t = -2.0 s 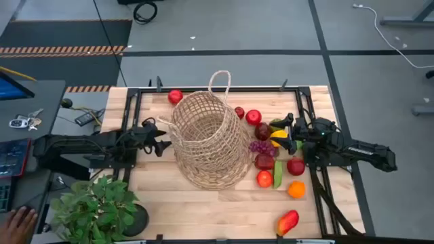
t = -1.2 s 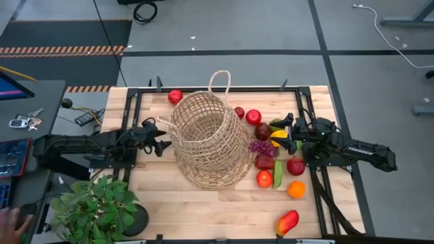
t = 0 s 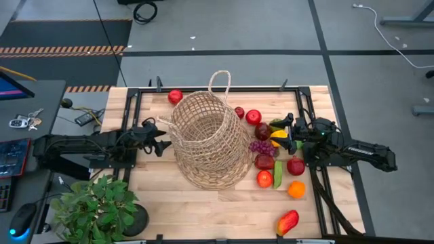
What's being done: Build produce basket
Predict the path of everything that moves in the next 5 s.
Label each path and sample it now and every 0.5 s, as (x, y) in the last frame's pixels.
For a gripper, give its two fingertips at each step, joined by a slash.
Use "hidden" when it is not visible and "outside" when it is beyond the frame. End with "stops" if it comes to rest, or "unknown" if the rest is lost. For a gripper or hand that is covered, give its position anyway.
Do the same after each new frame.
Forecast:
robot's left gripper: (166, 134)/(173, 142) (166, 134)/(173, 142) (166, 134)/(173, 142) (166, 134)/(173, 142) (166, 134)/(173, 142) (166, 134)/(173, 142) (166, 134)/(173, 142) (164, 128)/(172, 136) stops
robot's right gripper: (270, 137)/(269, 124) (270, 137)/(269, 124) (274, 129)/(274, 116) (271, 127)/(273, 116) (275, 118)/(279, 106) (263, 116)/(270, 107) (267, 116)/(277, 108) (264, 115)/(274, 106) (271, 120)/(281, 110) (275, 124)/(285, 115) (271, 126)/(281, 116)

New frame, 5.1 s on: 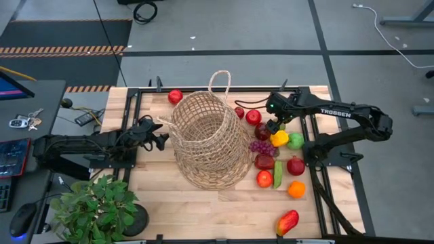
green pear: (277, 126) (277, 126) (277, 125) (276, 123) (269, 113) (255, 104) (237, 109) (223, 113) (212, 111) (206, 104) (203, 99)
robot's right gripper: (270, 126)/(280, 116) (272, 129)/(281, 119) (273, 126)/(281, 118) (273, 122)/(279, 117) (266, 111)/(272, 105) (253, 100)/(258, 93) (238, 109)/(239, 99) (225, 127)/(222, 117) (214, 118)/(209, 113) (210, 110)/(204, 108) (199, 91)/(203, 80)

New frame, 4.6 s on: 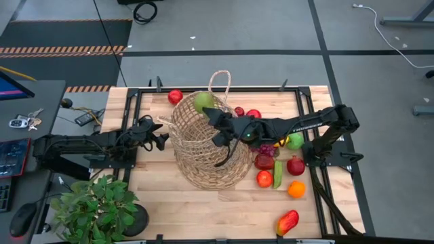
green pear: (205, 103) (203, 98) (201, 93) (197, 97) (191, 111) (188, 114) (190, 118) (193, 124) (196, 130) stops
robot's right gripper: (208, 110)/(203, 107) (202, 81)/(209, 71) (199, 89)/(205, 80) (199, 101)/(203, 92) (188, 116)/(191, 106) (187, 118)/(189, 109) (189, 122)/(191, 114) (194, 135)/(195, 127) (197, 136)/(198, 128) (197, 139)/(197, 126) (194, 121)/(196, 104)

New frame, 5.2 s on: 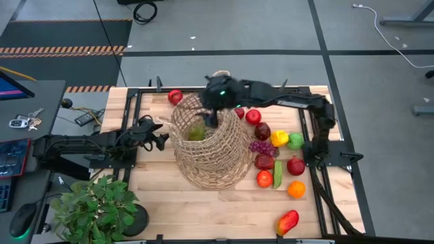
bright red apple: (253, 117) (253, 117) (253, 117) (253, 117) (253, 117) (254, 117) (254, 117) (255, 111) (253, 102) (255, 104) (254, 109)
robot's right gripper: (196, 113)/(199, 95) (221, 111)/(225, 93) (245, 124)/(251, 109) (255, 122)/(263, 110) (249, 117)/(257, 104) (247, 120)/(255, 107) (248, 120)/(255, 108) (249, 116)/(256, 105) (247, 102)/(254, 92) (258, 105)/(253, 92) (258, 111)/(252, 97)

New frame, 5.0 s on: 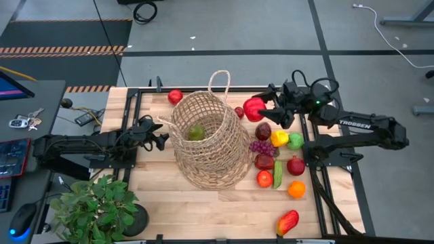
bright red apple: (254, 109) (229, 99) (203, 102) (198, 99) (198, 90) (199, 81) (197, 98) (199, 104) (191, 111) (192, 118) (199, 126)
robot's right gripper: (258, 111)/(251, 97) (226, 102)/(227, 87) (200, 113)/(200, 93) (195, 109)/(192, 101) (195, 91)/(205, 73) (195, 82)/(203, 72) (192, 101)/(197, 87) (194, 111)/(198, 95) (184, 119)/(186, 103) (183, 121)/(184, 106) (197, 134)/(195, 121)

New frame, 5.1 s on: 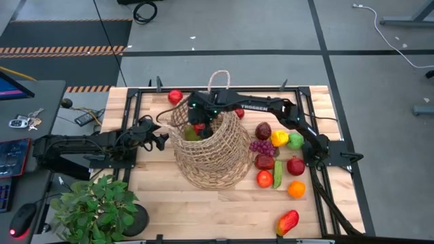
bright red apple: (201, 127) (211, 125) stops
robot's right gripper: (198, 135)/(196, 121) (199, 134)/(197, 118) (192, 120)/(191, 101) (213, 97)/(217, 76) (239, 109)/(247, 92) (252, 130)/(258, 115) (256, 133)/(263, 120) (257, 132)/(264, 121) (252, 124)/(257, 114) (252, 126)/(258, 115) (255, 128)/(263, 115)

